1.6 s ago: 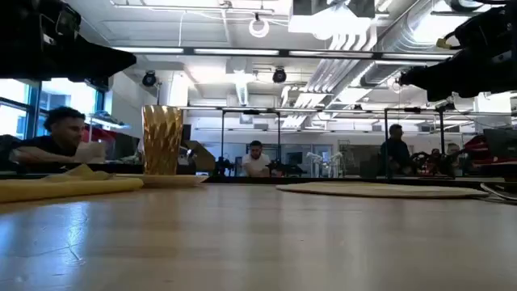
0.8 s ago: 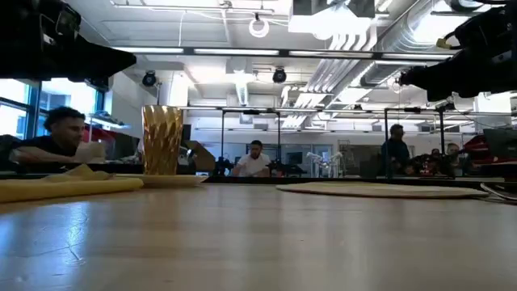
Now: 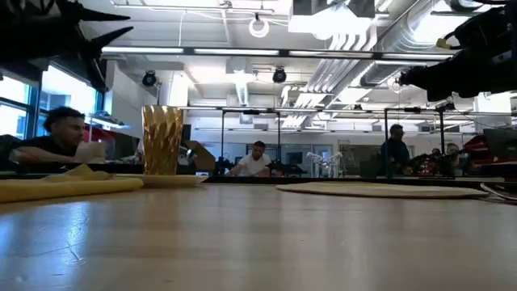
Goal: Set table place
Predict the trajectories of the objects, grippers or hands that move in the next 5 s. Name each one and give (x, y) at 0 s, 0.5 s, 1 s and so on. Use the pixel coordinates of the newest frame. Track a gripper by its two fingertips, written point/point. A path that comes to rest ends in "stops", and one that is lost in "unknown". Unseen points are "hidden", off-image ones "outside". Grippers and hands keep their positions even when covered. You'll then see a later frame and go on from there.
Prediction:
metal fork: hidden hidden hidden hidden hidden hidden hidden (242, 16) (248, 17) (259, 15) (264, 16)
left gripper: (130, 18)/(133, 27) (104, 62)/(103, 67) (79, 106)/(74, 107) (53, 150)/(44, 147) (65, 171)/(56, 169) (98, 158)/(90, 159) (163, 96)/(156, 100) (227, 34)/(222, 41) (255, 10)/(252, 17) (261, 5)/(258, 11) (263, 2)/(261, 8)
right gripper: (399, 78)/(399, 82) (399, 78)/(399, 82) (399, 78)/(399, 82) (399, 78)/(399, 82) (399, 78)/(399, 82) (400, 73)/(400, 77) (402, 60)/(402, 64) (404, 47)/(404, 51) (388, 17)/(387, 23) (324, 4)/(324, 15) (270, 13)/(274, 26)

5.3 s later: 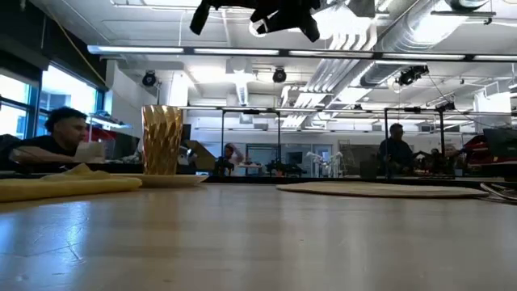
yellow cloth napkin: (61, 185) (61, 185) (61, 185) (61, 185) (61, 185) (61, 185) (61, 185) (61, 185) (61, 185) (67, 177) (76, 166)
metal fork: (265, 18) (265, 26) (289, 50) (469, 94) (481, 165) (497, 194) (506, 195) stops
left gripper: (263, 2)/(261, 8) (262, 7)/(259, 13) (254, 22)/(246, 34) (252, 23)/(243, 37) (252, 23)/(243, 37) (253, 23)/(244, 37) (253, 23)/(245, 37) (132, 49)/(119, 43) (65, 136)/(48, 132) (79, 143)/(67, 141) (108, 126)/(101, 125)
right gripper: (251, 20)/(258, 32) (258, 21)/(261, 27) (291, 55)/(294, 60) (469, 109)/(477, 116) (503, 168)/(505, 172) (515, 193)/(515, 195) (515, 188)/(515, 193) (511, 128)/(515, 129) (406, 63)/(420, 87) (379, 50)/(395, 80) (379, 49)/(393, 78)

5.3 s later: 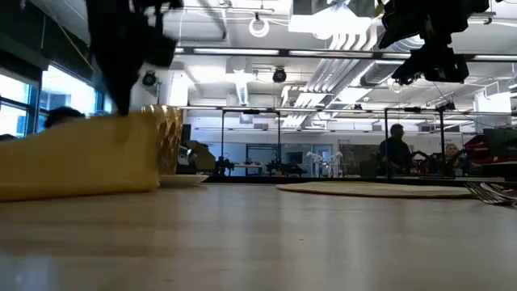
yellow cloth napkin: (81, 160) (82, 177) (85, 182) (101, 164) (141, 118) (240, 116) (179, 111) (158, 111) (158, 113) (158, 117) (132, 120)
left gripper: (125, 116)/(122, 116) outside (191, 106)/(185, 103) (179, 201)/(174, 201) outside outside outside outside outside outside outside
right gripper: (379, 49)/(393, 78) (355, 9)/(357, 42) (349, 8)/(349, 41) (359, 10)/(356, 44) (366, 6)/(359, 41) (358, 1)/(355, 18) (334, 36)/(332, 61) (295, 101)/(295, 120) (253, 171)/(256, 179) (273, 188)/(271, 194) (293, 180)/(296, 183)

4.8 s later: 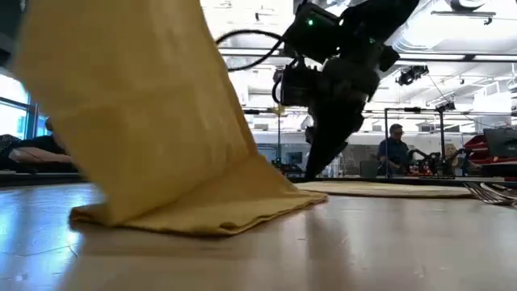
yellow cloth napkin: (141, 117) (117, 125) (121, 129) (121, 129) (117, 129) (145, 117) (156, 97) (201, 104) (215, 114) (303, 97) (261, 114)
right gripper: (308, 177)/(311, 179) (270, 184)/(275, 188) (294, 170)/(299, 173) (240, 101)/(241, 114) (221, 150)/(225, 155) outside (307, 15)/(312, 15) outside (352, 10)/(356, 10) outside outside

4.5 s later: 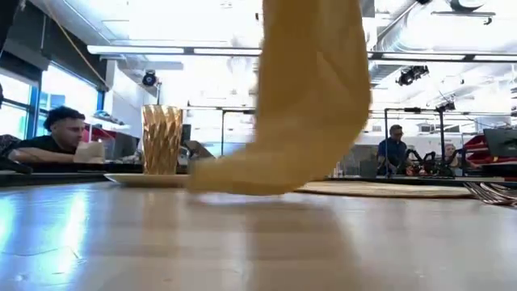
yellow cloth napkin: (303, 97) (261, 114) (218, 130) (225, 132) (263, 130) (303, 94) (301, 72) (309, 75) (320, 87) (302, 95) (285, 104)
right gripper: outside outside (323, 183)/(334, 177) (326, 175)/(337, 175) (347, 151)/(354, 151) outside outside outside outside outside outside

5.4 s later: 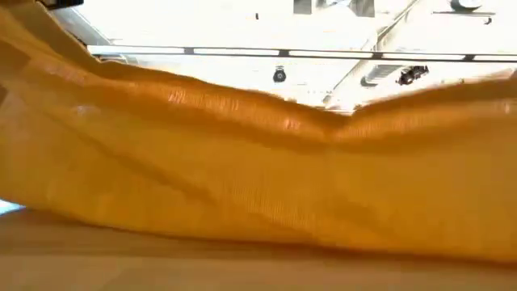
yellow cloth napkin: (275, 162) (246, 173) (274, 128) (296, 87) (300, 88) (295, 93) (283, 93) (298, 131) (312, 162) (308, 146) (302, 134)
left gripper: outside outside outside outside outside outside outside outside (178, 91)/(173, 95) (194, 104)/(188, 107) outside

